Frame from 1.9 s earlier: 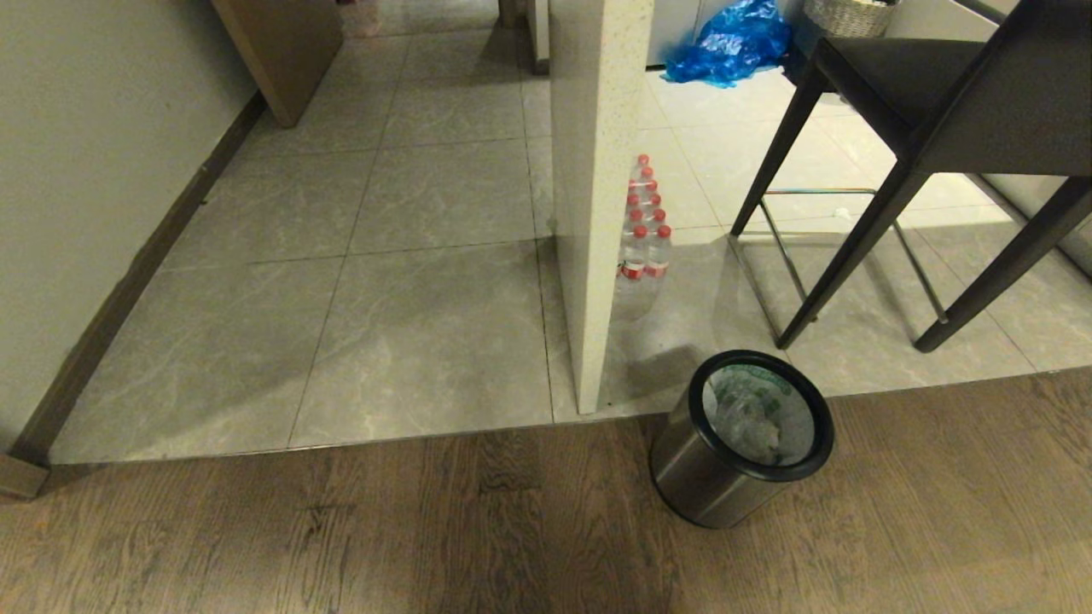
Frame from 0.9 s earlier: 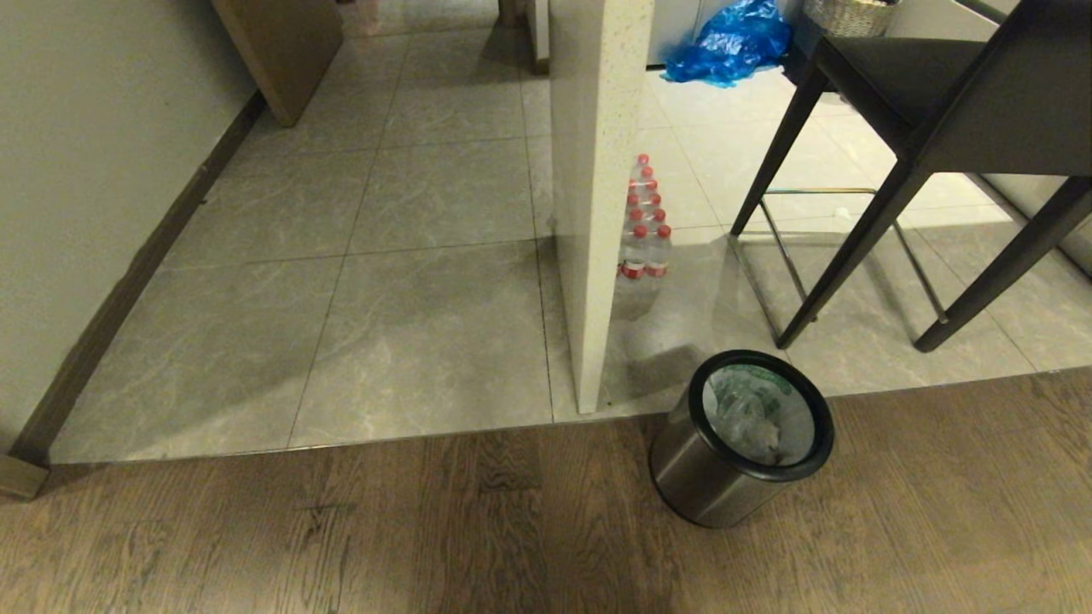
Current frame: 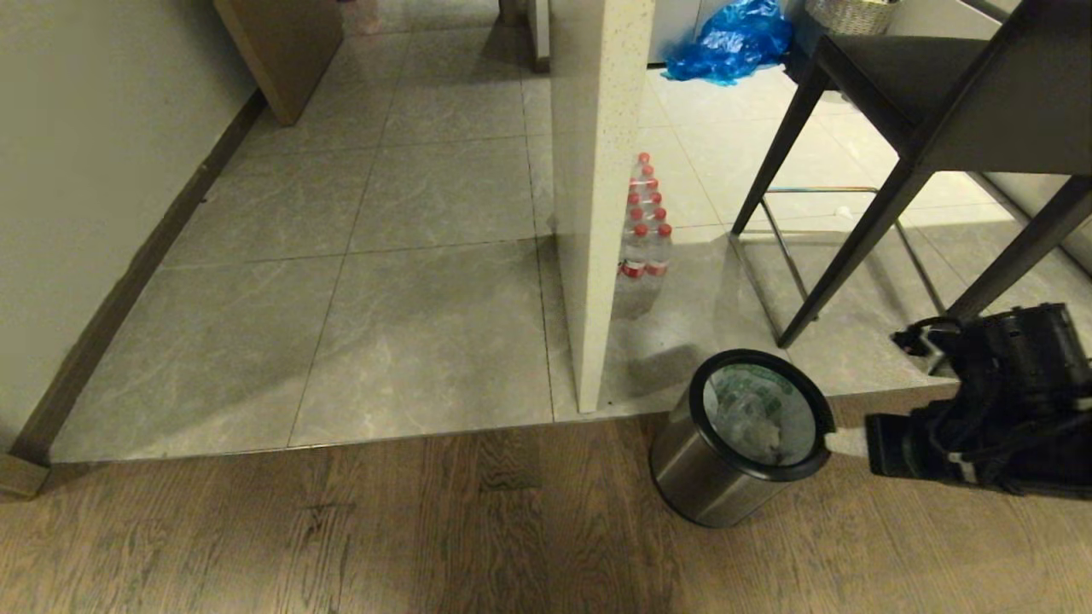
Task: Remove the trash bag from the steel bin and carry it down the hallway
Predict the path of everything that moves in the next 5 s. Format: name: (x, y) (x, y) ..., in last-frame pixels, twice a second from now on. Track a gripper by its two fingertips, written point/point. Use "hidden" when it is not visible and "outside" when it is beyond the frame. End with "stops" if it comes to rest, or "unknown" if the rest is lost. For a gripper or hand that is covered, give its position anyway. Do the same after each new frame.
steel outer bin shell with black rim: (740, 438) (740, 438) (740, 438) (742, 445) (748, 464) (758, 455) (803, 422) (885, 376) (981, 359) (1030, 469) (1000, 525)
white plastic trash bag: (756, 418) (756, 418) (756, 418) (757, 425) (762, 446) (756, 457) hidden (756, 457) stops
robot's right gripper: (828, 446)/(877, 448) (701, 430)/(761, 418) (686, 457)/(749, 439) (678, 458)/(725, 446) (700, 448)/(714, 444) (710, 421)/(725, 417) (751, 388)/(768, 382) (852, 298)/(874, 291) (1021, 234)/(1051, 233) (1075, 339)/outside (1010, 438)/(1036, 446)

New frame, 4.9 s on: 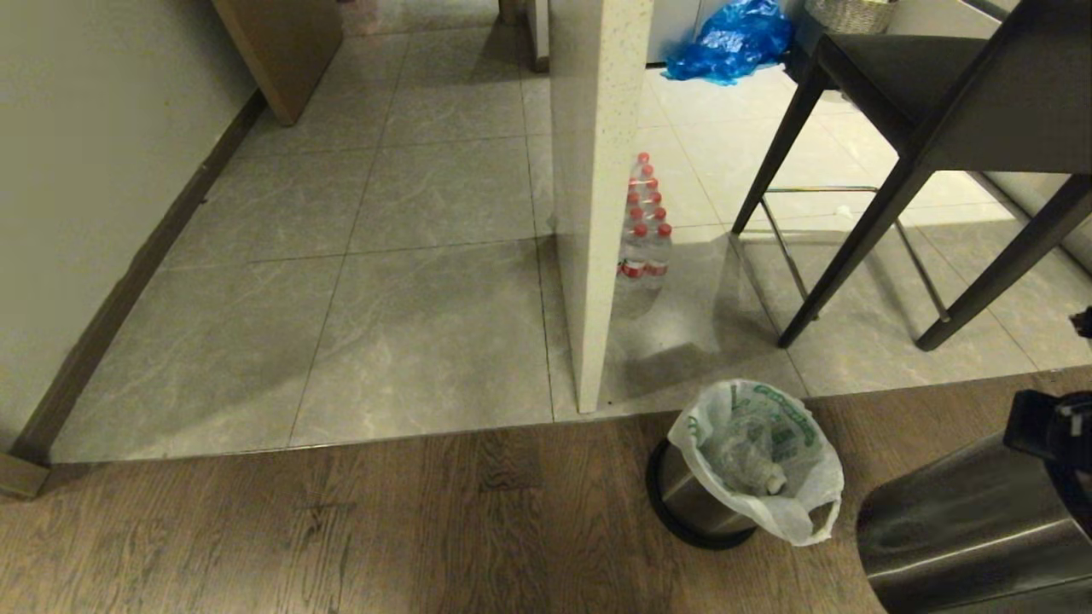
steel outer bin shell with black rim: (1003, 529) (978, 502) (968, 496) stops
robot's right gripper: (1023, 436)/(1050, 443) (962, 420)/(983, 426) (952, 420)/(970, 426) (922, 435)/(960, 448) (925, 406)/(994, 428) (882, 415)/(970, 432) (881, 433)/(884, 433) (846, 479)/(848, 478) (809, 539)/(834, 529) (776, 553)/(833, 535) (761, 543)/(831, 529)

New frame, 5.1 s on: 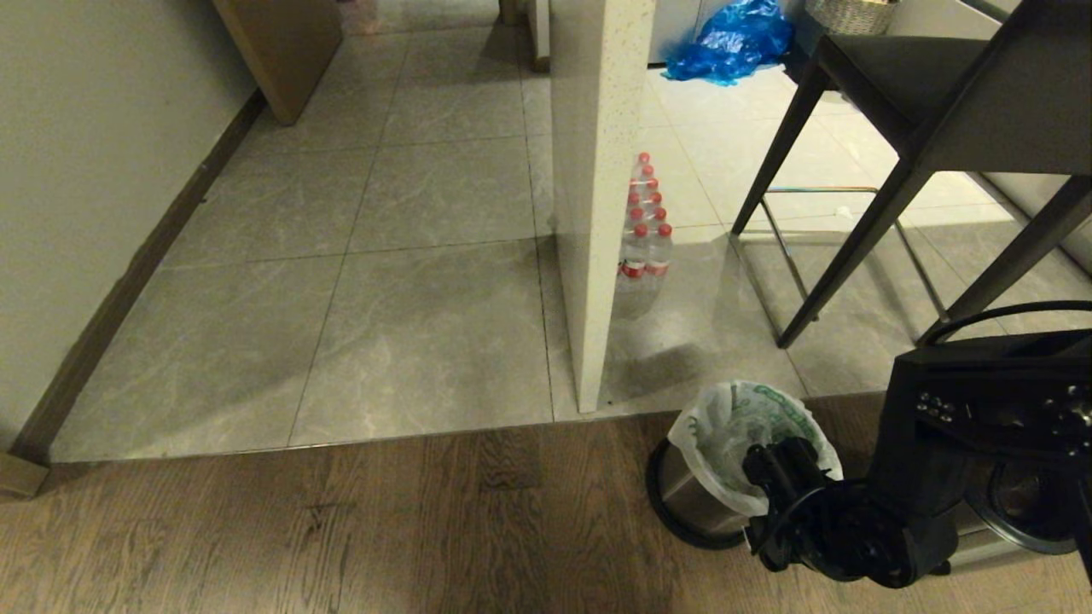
white plastic trash bag: (756, 457) (755, 455) (751, 448) (747, 443) stops
robot's right gripper: (757, 538)/(827, 525) (754, 528)/(811, 521) (787, 521)/(788, 521) (794, 478)/(796, 478) (775, 400)/(777, 400) (750, 405)/(751, 405) (749, 415)/(751, 415) (736, 411)/(738, 412) (734, 418)/(750, 419) (711, 408)/(761, 416) (701, 405)/(764, 418)

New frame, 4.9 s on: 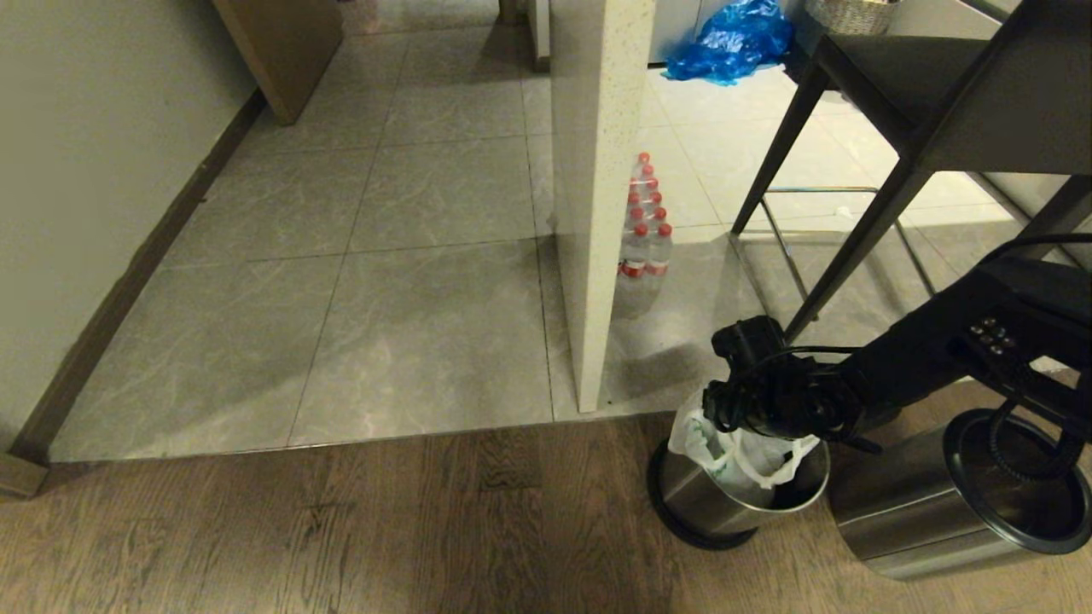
robot's right gripper: (707, 405)/(768, 418) (685, 396)/(750, 410) (670, 382)/(736, 397) (661, 391)/(725, 405) (654, 392)/(718, 405) (668, 400)/(704, 407) (692, 405)/(693, 405) (698, 410)/(711, 412) (683, 409)/(726, 414) (702, 412)/(704, 413) (707, 414)/(709, 414)

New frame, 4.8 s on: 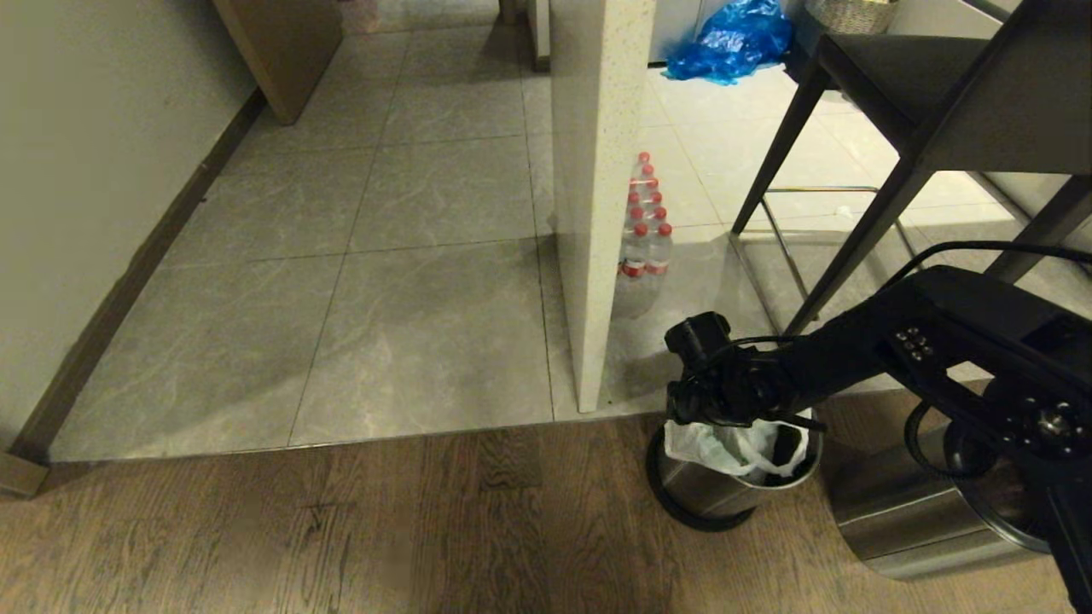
robot's right gripper: (699, 409)/(700, 410) (717, 415)/(719, 415) (690, 416)/(713, 416) (672, 426)/(723, 426) (695, 429)/(697, 429) (702, 427)/(704, 427) (726, 425)/(728, 425) (755, 434)/(757, 434) (766, 441)/(770, 441) (741, 440)/(788, 439) (716, 437)/(779, 445)

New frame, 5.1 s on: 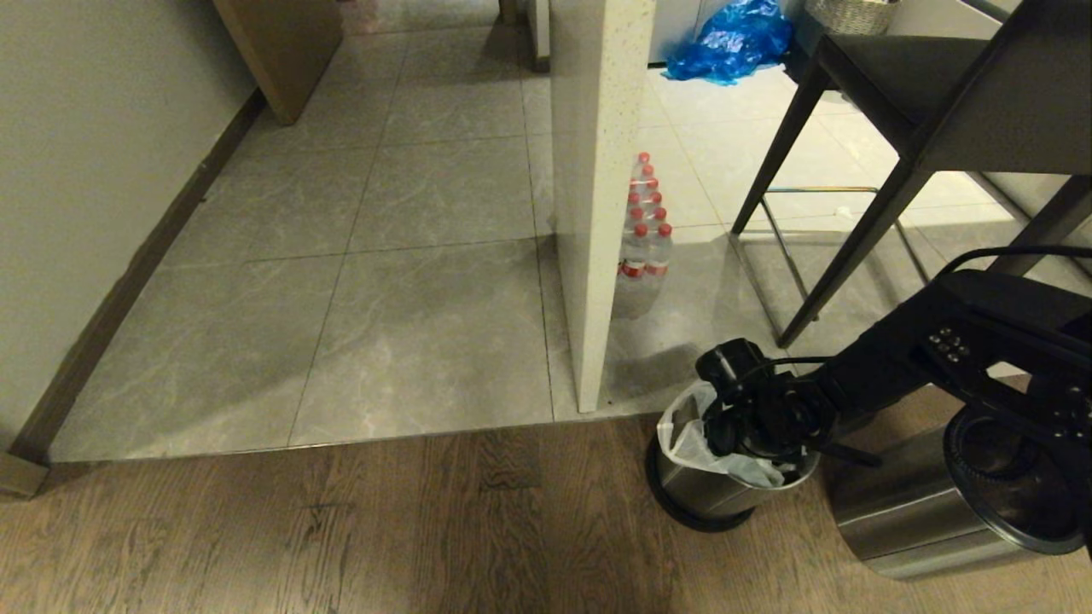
robot's right gripper: (716, 438)/(781, 446) (715, 437)/(784, 452) (719, 436)/(787, 459) (719, 434)/(786, 457) (713, 434)/(777, 457) (721, 438)/(760, 452) (745, 441)/(747, 442) (772, 403)/(774, 403) (811, 405)/(813, 405) (763, 431)/(782, 436) (740, 450)/(793, 461)

